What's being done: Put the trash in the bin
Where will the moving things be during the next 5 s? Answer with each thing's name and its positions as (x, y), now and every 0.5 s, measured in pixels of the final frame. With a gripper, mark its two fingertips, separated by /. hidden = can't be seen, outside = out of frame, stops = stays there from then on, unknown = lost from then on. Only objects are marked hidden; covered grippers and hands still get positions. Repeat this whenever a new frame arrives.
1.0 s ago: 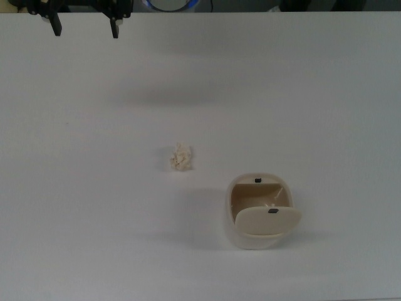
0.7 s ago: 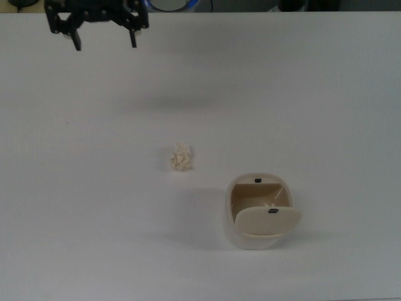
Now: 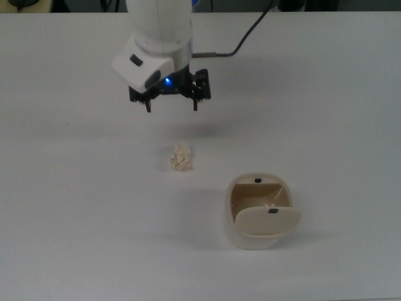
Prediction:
crumpled white tissue: (181, 157) (181, 157) (181, 157) (179, 158) (177, 160) (171, 159) (178, 154) (228, 166) (267, 166) (266, 171) hidden
gripper: (152, 110)/(194, 108) (165, 129)/(203, 129) (158, 140)/(194, 141) (158, 155)/(193, 159) (168, 159)/(190, 162) (161, 158)/(174, 160) (167, 156)/(182, 158) (225, 171)/(240, 171) (263, 172)/(275, 173) (253, 173)/(281, 176) (239, 169)/(285, 176)

